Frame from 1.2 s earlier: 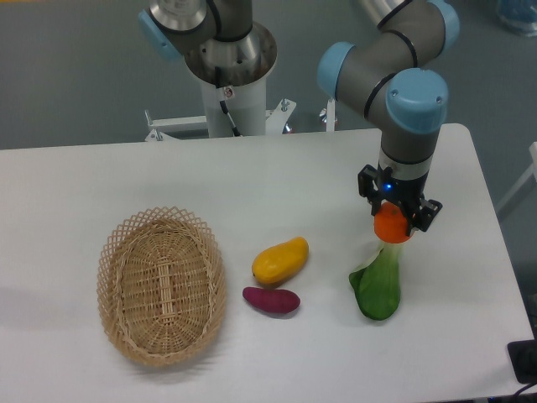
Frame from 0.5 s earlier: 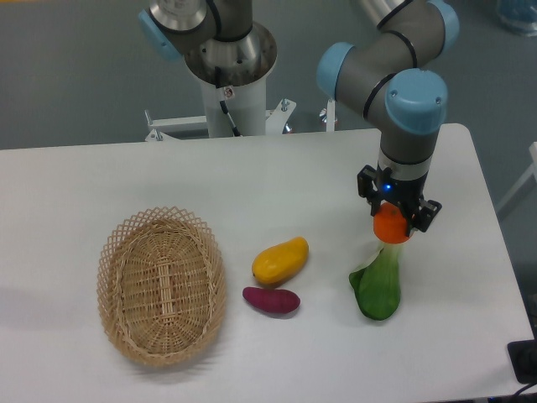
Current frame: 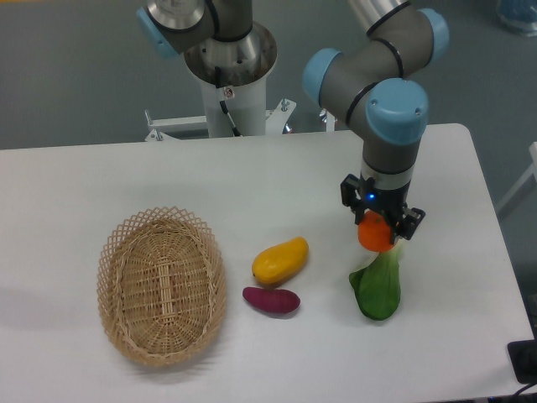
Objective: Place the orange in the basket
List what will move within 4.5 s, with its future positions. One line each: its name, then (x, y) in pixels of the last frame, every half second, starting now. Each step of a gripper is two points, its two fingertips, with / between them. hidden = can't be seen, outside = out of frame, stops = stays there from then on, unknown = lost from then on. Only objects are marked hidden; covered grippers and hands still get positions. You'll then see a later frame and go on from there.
orange: (376, 233) (344, 247) (292, 263) (230, 274) (190, 278) (176, 282) (168, 288) (159, 294) stops
gripper: (392, 237)/(365, 222) (362, 251)/(335, 237) (310, 268)/(282, 255) (239, 279)/(213, 266) (200, 283)/(175, 270) (180, 284)/(156, 271) (171, 301)/(134, 277) (226, 306)/(182, 287) (342, 283)/(298, 260) (383, 253)/(341, 226)

